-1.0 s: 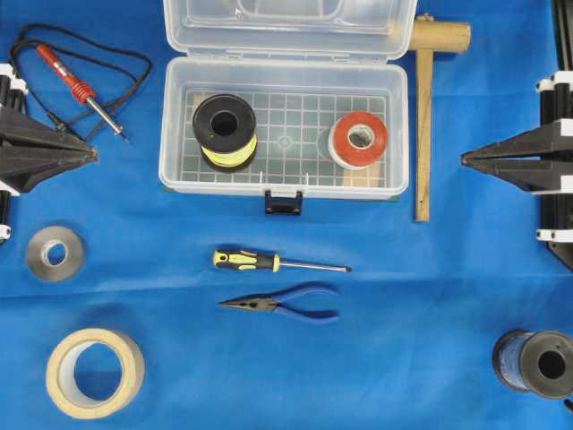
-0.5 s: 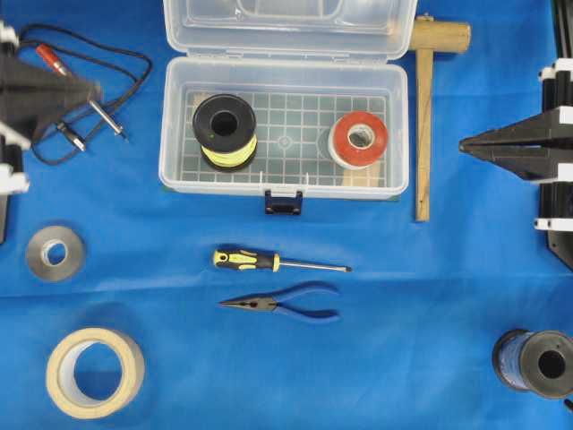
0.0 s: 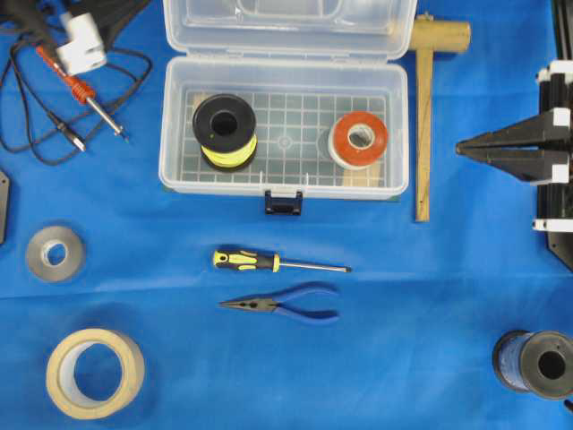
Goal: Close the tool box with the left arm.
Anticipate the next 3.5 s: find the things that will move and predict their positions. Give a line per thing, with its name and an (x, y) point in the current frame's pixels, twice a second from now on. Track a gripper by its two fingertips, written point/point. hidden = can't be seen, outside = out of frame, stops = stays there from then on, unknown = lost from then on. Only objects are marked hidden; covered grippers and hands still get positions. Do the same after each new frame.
clear plastic toolbox lid: (289, 25) (289, 25) (289, 25) (289, 25) (290, 25) (295, 45) (293, 87) (286, 109)
robot's left gripper: outside outside outside outside outside (225, 19)/(240, 88) (219, 153)/(219, 223) (153, 132)/(144, 215)
robot's right gripper: (505, 135)/(504, 123) (496, 140)/(495, 128) (484, 145)/(484, 133) (484, 145)/(484, 133) (484, 144)/(483, 133) (486, 143)/(485, 132) (487, 143)/(487, 131) (496, 140)/(496, 128)

